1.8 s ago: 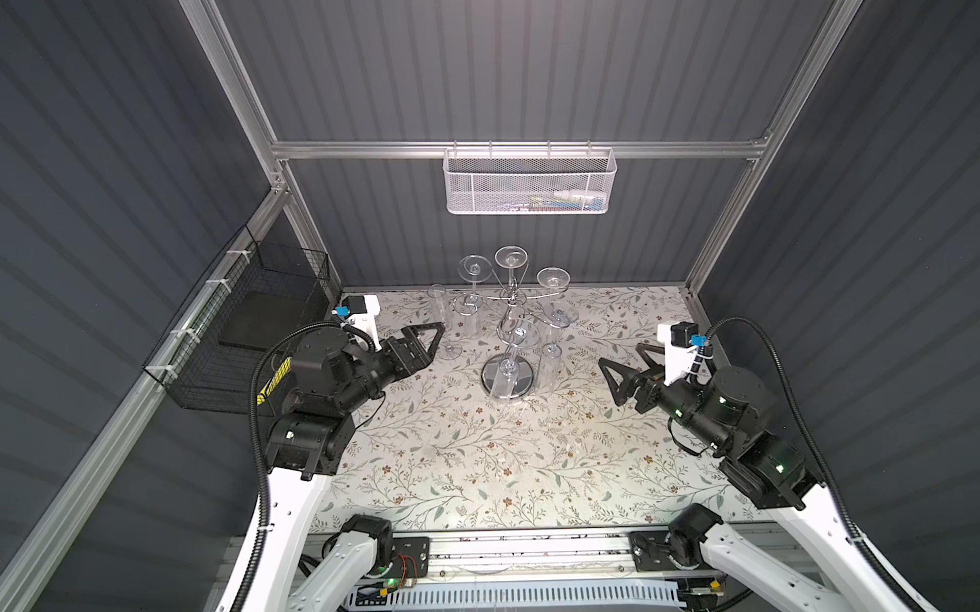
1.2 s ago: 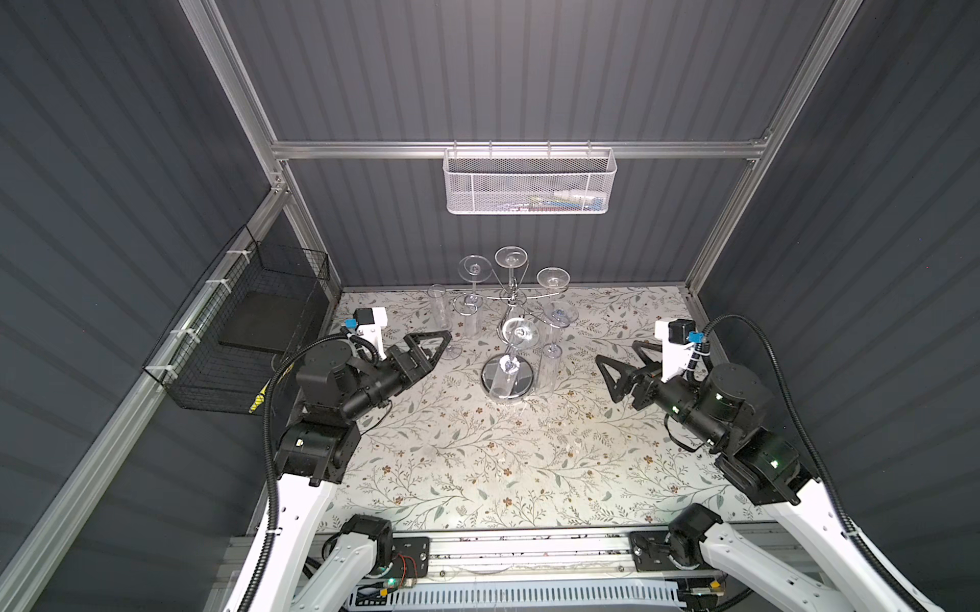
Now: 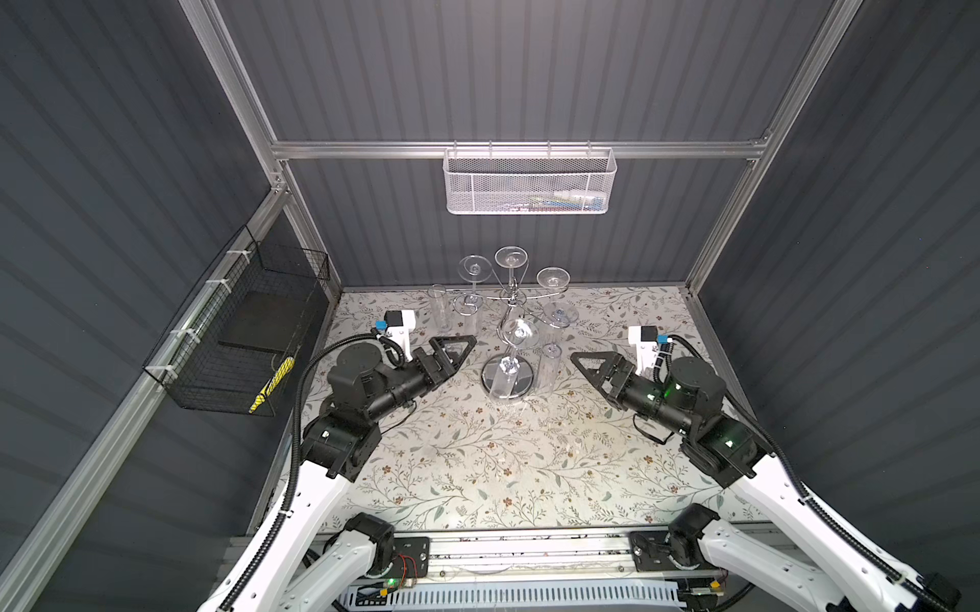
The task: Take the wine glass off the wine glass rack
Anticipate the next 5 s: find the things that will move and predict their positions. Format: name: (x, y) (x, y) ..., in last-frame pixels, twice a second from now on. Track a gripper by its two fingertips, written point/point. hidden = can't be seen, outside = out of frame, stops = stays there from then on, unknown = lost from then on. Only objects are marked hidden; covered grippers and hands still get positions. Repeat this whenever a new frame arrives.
robot's left gripper: (458, 354)/(475, 340) (454, 358)/(473, 345) (450, 363)/(470, 351) (449, 364)/(469, 352) (446, 366)/(467, 355) (445, 368)/(467, 356) (444, 369)/(467, 357) (442, 369)/(465, 358) (438, 371)/(462, 360) stops
robot's right gripper: (573, 355)/(586, 371) (569, 348)/(575, 365) (561, 343)/(564, 357) (546, 342)/(548, 354) (531, 331)/(532, 341) (529, 332)/(529, 336) (529, 332)/(529, 334) (533, 332)/(533, 334) (527, 334)/(527, 336) (521, 323)/(521, 325) (516, 314)/(516, 316)

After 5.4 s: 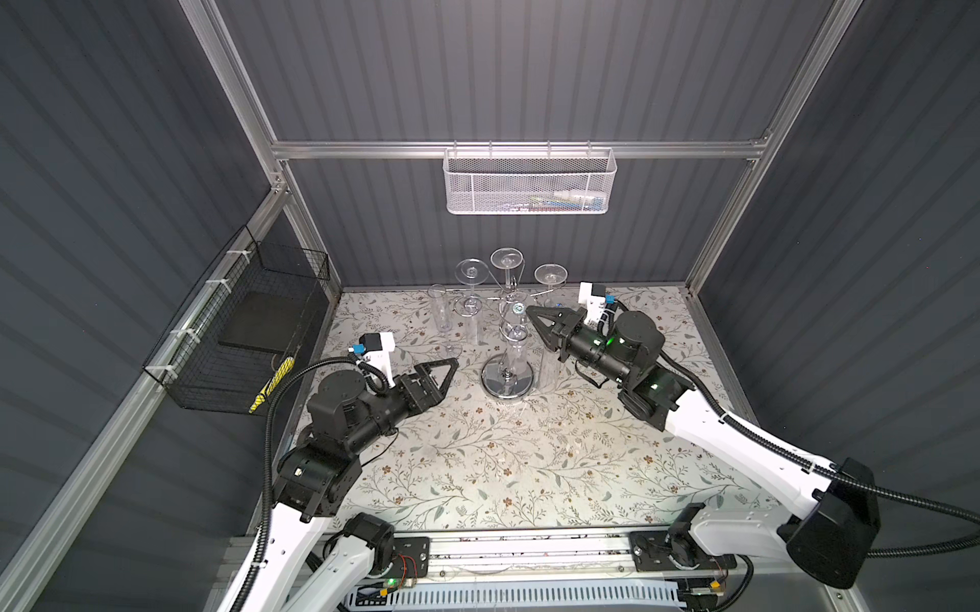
clear champagne flute: (516, 337) (533, 353) (569, 384) (600, 377) (614, 352) (616, 308) (585, 288) (567, 278) (547, 285) stops
robot's left gripper: (431, 374)/(457, 362) (429, 374)/(455, 362) (427, 367)/(453, 353) (431, 353)/(457, 339) (444, 336)/(469, 326) (465, 317)/(486, 312) (484, 298)/(501, 296) (505, 297)/(518, 299) (525, 303)/(538, 306) (538, 312)/(550, 316) (548, 319)/(557, 323)
robot's right gripper: (528, 309)/(528, 311) (549, 327)/(549, 329) (587, 363)/(587, 365) (617, 368)/(618, 369) (618, 348)/(620, 348) (599, 341)/(601, 339) (578, 347)/(579, 343) (563, 352)/(564, 348) (550, 367)/(550, 363) (544, 377)/(545, 372) (548, 378)/(548, 373)

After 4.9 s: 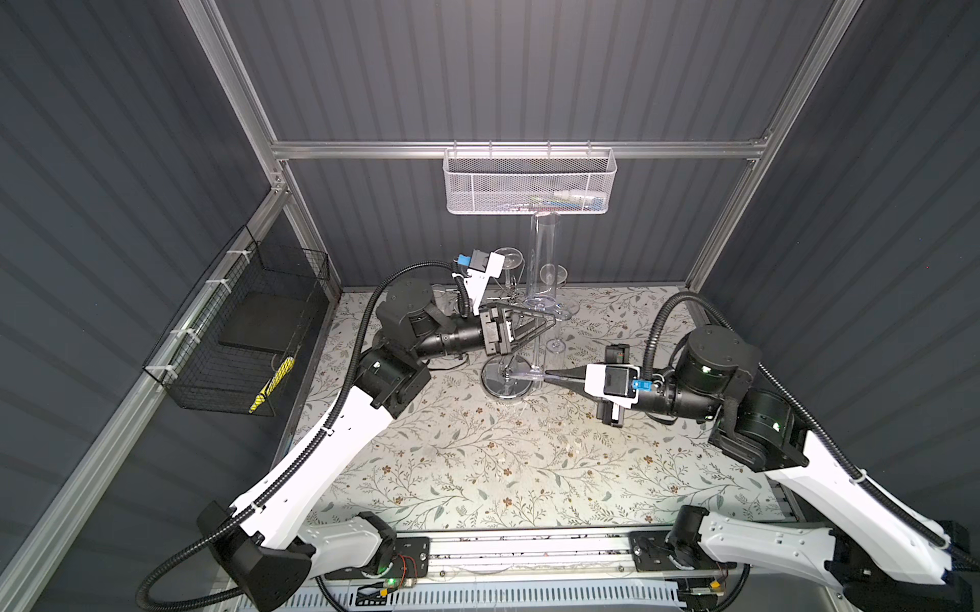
clear champagne flute: (541, 289) (552, 285) (557, 286) (558, 285) (541, 277) (543, 277) (554, 287) (563, 294) (568, 297) (572, 302) (574, 303)
robot's left gripper: (544, 316)/(554, 320) (556, 327)/(561, 330) (566, 336)/(568, 337) (566, 335)/(567, 336) (544, 323)/(546, 324) (534, 319)/(537, 321) (542, 326)/(544, 329) (547, 329)/(549, 333) stops
robot's right gripper: (545, 378)/(546, 374) (553, 375)/(554, 371) (553, 374)/(554, 370) (552, 398)/(561, 351) (585, 359)/(626, 307) (587, 314)/(630, 285) (582, 322)/(615, 293) (574, 316)/(598, 291) (567, 288)/(587, 268) (558, 276)/(572, 263) (558, 274)/(568, 265)

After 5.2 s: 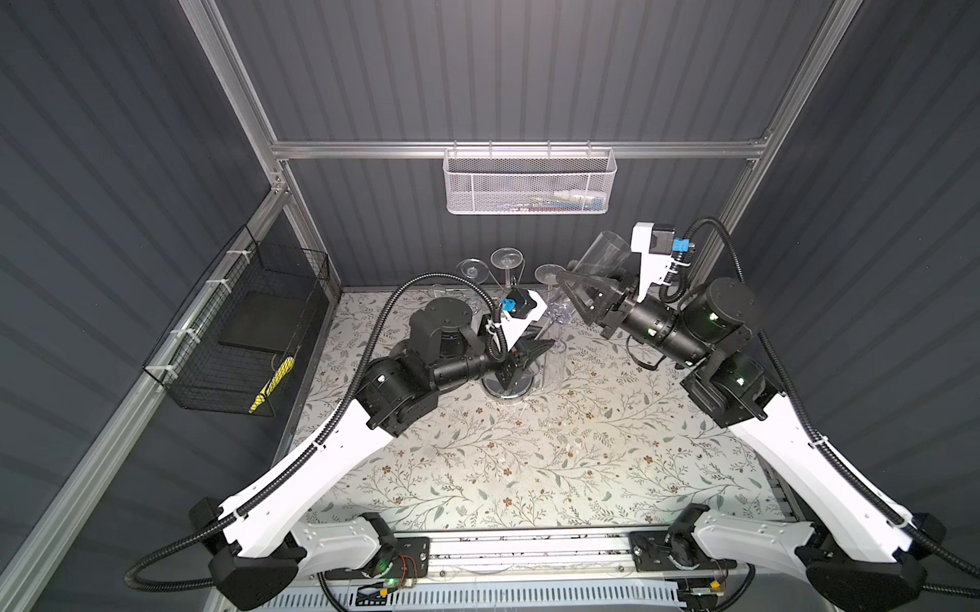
clear champagne flute: (574, 303) (613, 314) (624, 329) (633, 345) (637, 352) (632, 342) (624, 329) (613, 320) (605, 316) stops
robot's left gripper: (545, 332)/(552, 343) (511, 325)/(535, 356) (475, 329)/(505, 357) (459, 333)/(491, 358) (453, 336)/(486, 358) (444, 333)/(478, 349) (433, 325)/(469, 334) (432, 322)/(470, 330) (444, 321)/(481, 329) stops
robot's right gripper: (559, 274)/(569, 264) (598, 293)/(610, 279) (622, 319)/(639, 307) (624, 332)/(643, 322) (622, 336)/(643, 328) (620, 325)/(639, 320) (608, 314)/(625, 310) (596, 302)/(612, 298) (589, 291)/(605, 286) stops

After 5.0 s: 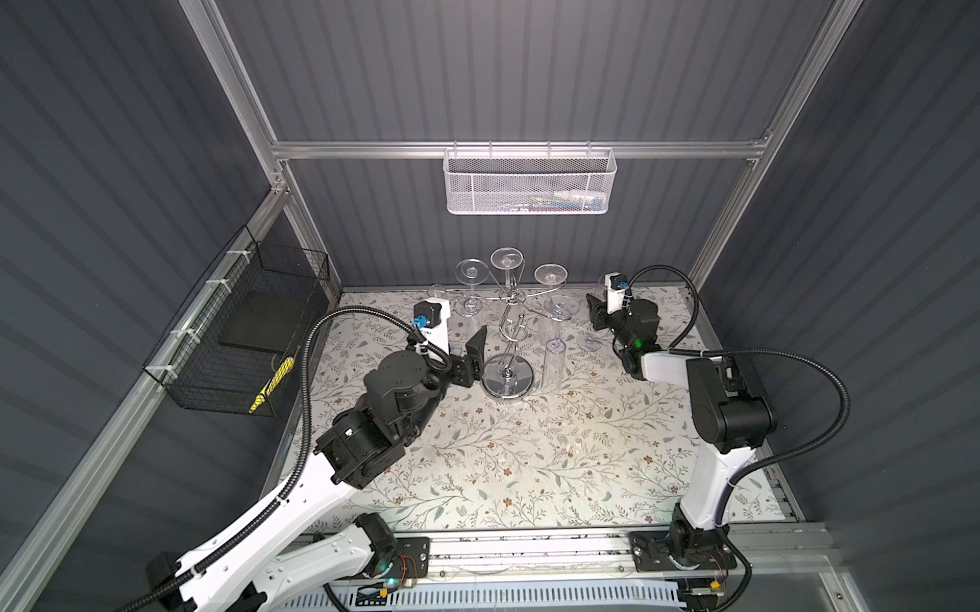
robot's left gripper: (448, 321)/(485, 329) (447, 320)/(485, 328) (431, 321)/(472, 329) (405, 338)/(446, 347) (403, 353)/(442, 360) stops
robot's right gripper: (587, 295)/(602, 291) (580, 294)/(612, 286) (603, 278)/(641, 271) (634, 280)/(678, 278) (621, 317)/(660, 315) (604, 322)/(633, 323) (578, 327)/(597, 333) (570, 320)/(580, 330) (559, 312)/(564, 324) (568, 310)/(573, 323) (572, 305)/(576, 317)

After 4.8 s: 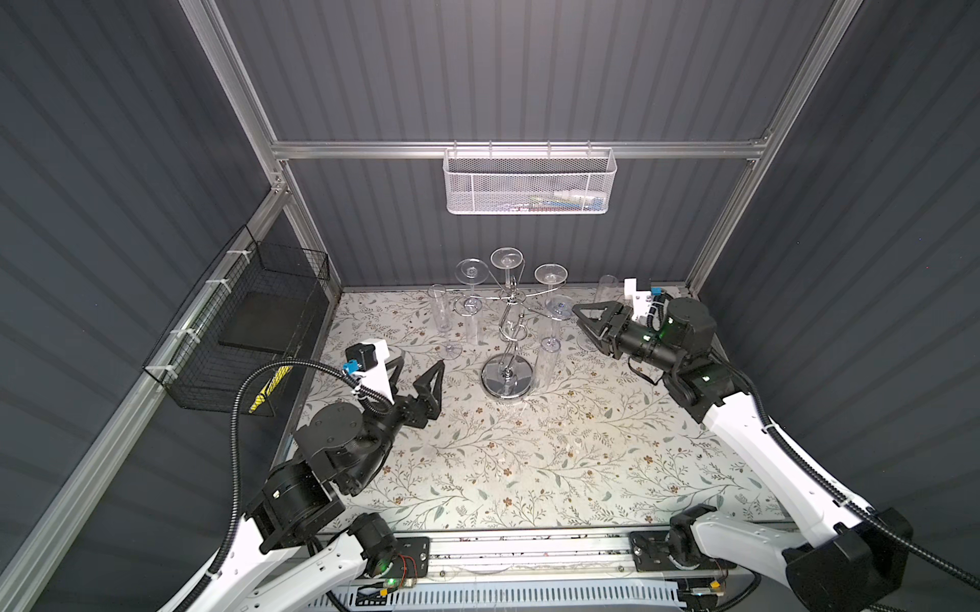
robot's right gripper: (574, 308)/(578, 320) (570, 301)/(572, 312) (570, 301)/(571, 308) (571, 303)/(571, 306) (572, 303)/(572, 305) (574, 300)/(574, 302) (576, 297)/(576, 299) (576, 297)/(575, 299) (574, 294)/(574, 296) (573, 293)/(573, 296) (581, 295)/(581, 297)

